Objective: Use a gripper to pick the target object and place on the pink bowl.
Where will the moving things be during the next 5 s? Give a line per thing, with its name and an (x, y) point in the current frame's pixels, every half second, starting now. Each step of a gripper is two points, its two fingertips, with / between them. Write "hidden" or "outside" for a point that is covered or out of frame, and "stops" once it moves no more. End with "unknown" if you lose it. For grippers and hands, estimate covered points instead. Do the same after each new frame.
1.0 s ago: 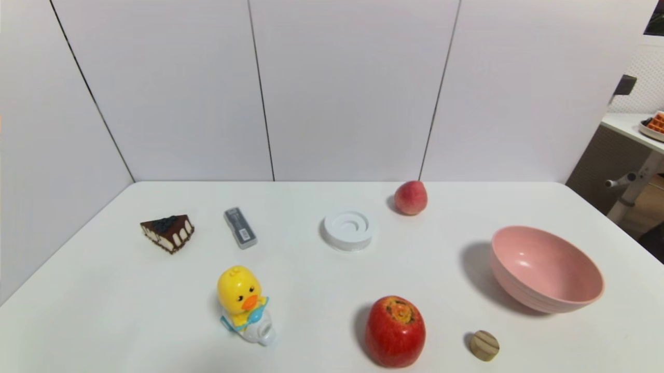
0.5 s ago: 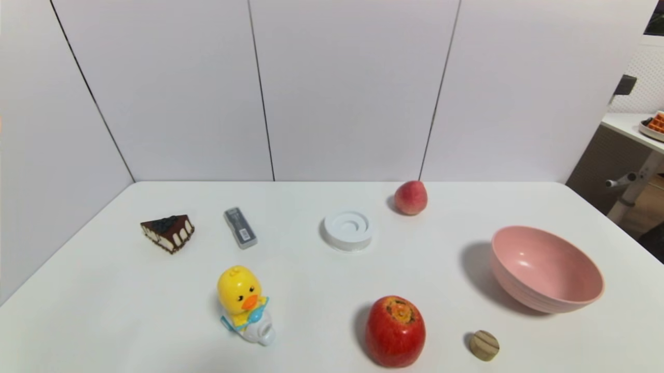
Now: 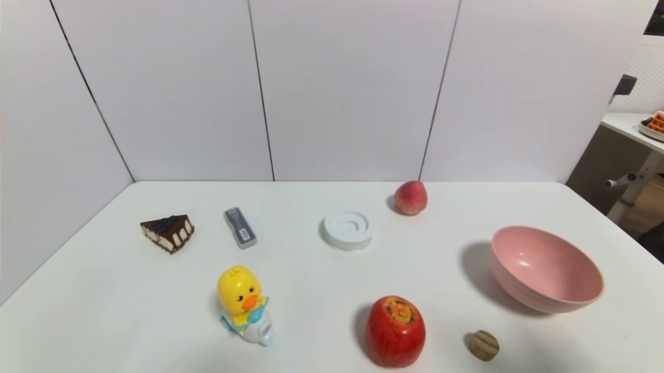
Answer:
small round wooden block: (483, 345) (483, 345) (483, 345) (483, 345) (483, 345) (483, 345) (483, 345) (484, 344) (485, 343) (480, 315) (516, 216)
robot's right gripper: outside (585, 230)/(605, 170) outside/(552, 311) outside/(526, 340) outside/(508, 318) (471, 366)/(484, 303) (472, 361)/(488, 302) (470, 361)/(485, 306) (476, 344)/(480, 327) (473, 326)/(477, 312) (503, 210)/(512, 201)

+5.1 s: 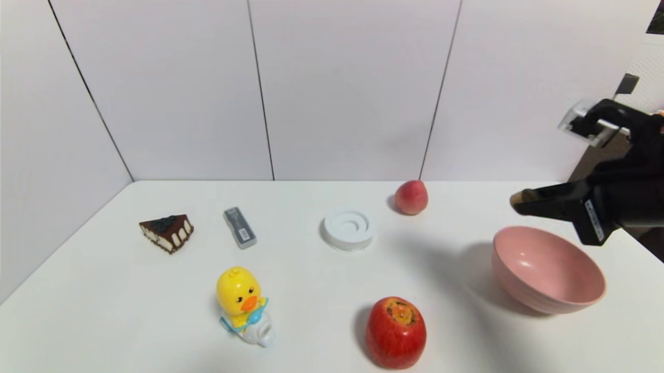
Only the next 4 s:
small round wooden block: (523, 201) (552, 216) (542, 255) (538, 268) (534, 275) stops
robot's right gripper: (515, 200)/(525, 191) (543, 214)/(553, 208) (532, 253)/(541, 247) (528, 265)/(545, 251) (538, 245)/(572, 222) (619, 328)/outside outside outside outside

